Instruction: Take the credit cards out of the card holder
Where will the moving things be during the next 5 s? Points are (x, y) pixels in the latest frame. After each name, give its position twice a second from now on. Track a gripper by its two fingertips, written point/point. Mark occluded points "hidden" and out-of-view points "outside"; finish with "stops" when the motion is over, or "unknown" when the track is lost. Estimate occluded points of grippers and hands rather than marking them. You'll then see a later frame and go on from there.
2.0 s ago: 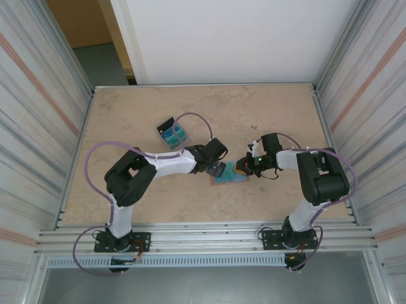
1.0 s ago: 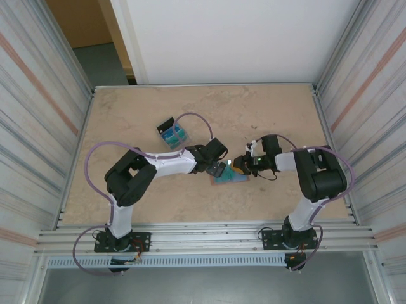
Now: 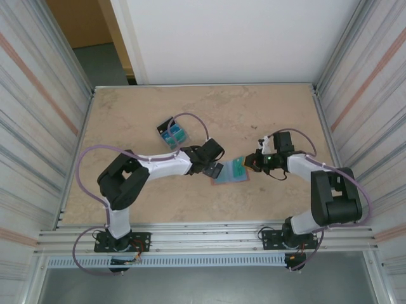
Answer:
teal credit card: (238, 167) (237, 156) (223, 148) (218, 153) (216, 161) (213, 160) (208, 148) (205, 139) (207, 146) (209, 153) (203, 151)
robot's left gripper: (198, 157)/(217, 166) (199, 148)/(217, 152) (205, 145)/(218, 146) (208, 139)/(218, 147) (214, 152)/(215, 158) (212, 156)/(212, 156) (200, 141)/(200, 141) (200, 134)/(200, 134) (190, 130)/(196, 135) (198, 135)/(202, 146) (207, 152)/(207, 152)
robot's right gripper: (242, 163)/(242, 163) (241, 152)/(242, 152) (227, 145)/(227, 145) (220, 149)/(220, 149) (218, 156)/(218, 156) (218, 156)/(222, 149) (215, 150)/(219, 145) (206, 142)/(208, 139) (210, 145)/(210, 144) (211, 156)/(211, 156) (210, 159)/(210, 159)

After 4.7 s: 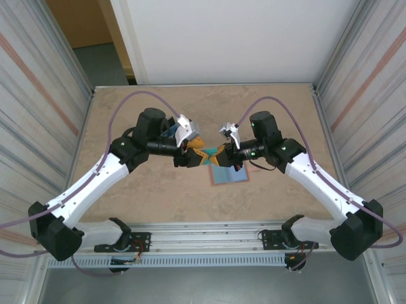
teal credit card: (209, 156) (199, 149) (189, 141) (180, 134) (178, 134) (177, 135) stops
robot's left gripper: (204, 144)/(207, 155) (205, 149)/(205, 149) (181, 126)/(181, 126) (181, 127)/(181, 127) (179, 125)/(179, 125) (178, 129)/(178, 129) (178, 131)/(178, 131) (176, 131)/(178, 133) (166, 118)/(178, 126) (145, 134)/(168, 139) (143, 136)/(166, 140)
robot's right gripper: (209, 158)/(209, 158) (209, 162)/(211, 155) (214, 155)/(227, 143) (220, 147)/(238, 139) (221, 147)/(239, 139) (221, 147)/(239, 139) (221, 147)/(239, 139) (222, 147)/(239, 139) (219, 167)/(232, 162) (212, 176)/(223, 171) (212, 179)/(223, 175)

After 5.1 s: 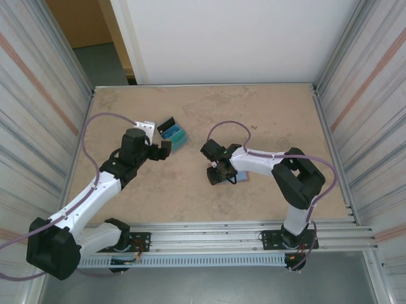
pink card holder with blue sleeves: (229, 172) (228, 172) (226, 172) (235, 170) stops
teal credit card: (220, 173) (219, 173) (218, 172) (226, 170) stops
robot's left gripper: (143, 136)/(166, 140) (146, 137)/(169, 141) (156, 136)/(179, 143) (158, 136)/(182, 143) (165, 137)/(188, 145) (177, 144)/(198, 153) (198, 151)/(217, 162) (206, 154)/(224, 165) stops
robot's right gripper: (213, 179)/(221, 175) (215, 176)/(219, 174) (217, 173)/(221, 172) (223, 171)/(229, 169) (229, 167)/(238, 166) (243, 173)/(250, 172) (247, 161)/(257, 162) (242, 160)/(247, 161) (235, 164)/(239, 165) stops

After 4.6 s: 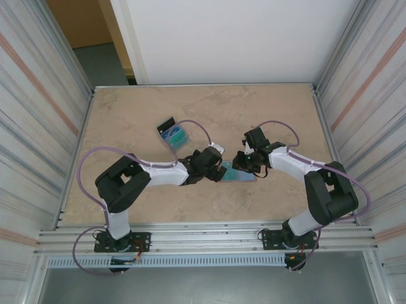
robot's right gripper: (233, 165)/(237, 166) (233, 166)/(237, 167) (232, 167)/(237, 168) (230, 167)/(234, 168) (229, 166)/(234, 167) (229, 166)/(234, 168) (226, 167)/(231, 168) (226, 165)/(229, 167) (228, 164)/(229, 164) (231, 163)/(231, 164) (231, 162)/(231, 163)

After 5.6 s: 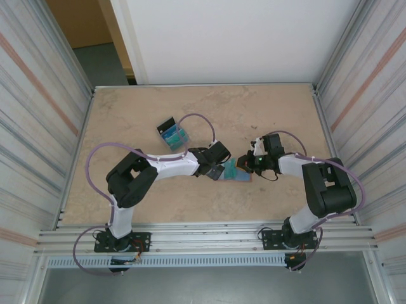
teal credit card: (230, 168) (231, 168) (232, 168) (231, 169) (230, 169) (236, 166) (242, 161) (231, 161) (222, 164) stops
robot's left gripper: (199, 156)/(217, 167) (202, 153)/(220, 164) (209, 156)/(227, 168) (209, 156)/(227, 168) (209, 156)/(227, 168) (207, 157)/(225, 168) (202, 150)/(221, 161) (197, 142)/(213, 152) (206, 148)/(214, 162) (214, 157)/(216, 163) (216, 162)/(216, 162)
robot's right gripper: (235, 164)/(235, 164) (236, 165)/(236, 165) (236, 165)/(236, 165) (233, 162)/(235, 164) (232, 164)/(233, 165) (240, 163)/(240, 164) (244, 156)/(244, 156) (235, 155)/(236, 155) (222, 158)/(222, 158) (218, 162)/(219, 162) (219, 162)/(219, 161)

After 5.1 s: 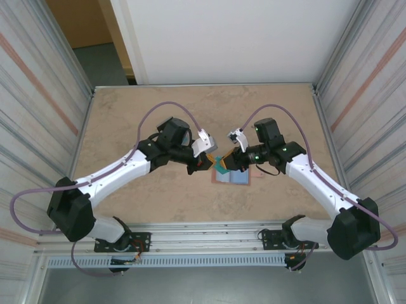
teal credit card: (220, 165) (207, 153) (200, 142) (202, 140) (205, 144) (209, 151) (208, 158) (206, 160) (200, 151) (180, 134) (178, 135)
robot's left gripper: (216, 162)/(216, 162) (202, 153)/(202, 153) (194, 144)/(194, 144) (197, 142)/(197, 142) (193, 140)/(196, 142) (186, 132)/(193, 143) (204, 147)/(208, 157) (209, 156)/(209, 156) (201, 146)/(201, 146) (182, 127)/(182, 127) (177, 126)/(177, 126)
robot's right gripper: (219, 161)/(220, 160) (229, 150)/(237, 145) (215, 151)/(220, 146) (207, 143)/(208, 141) (207, 143)/(207, 143) (213, 153)/(213, 153) (211, 160)/(211, 160) (211, 162)/(211, 162) (210, 161)/(216, 149) (215, 151)/(228, 139) (220, 142)/(239, 135)

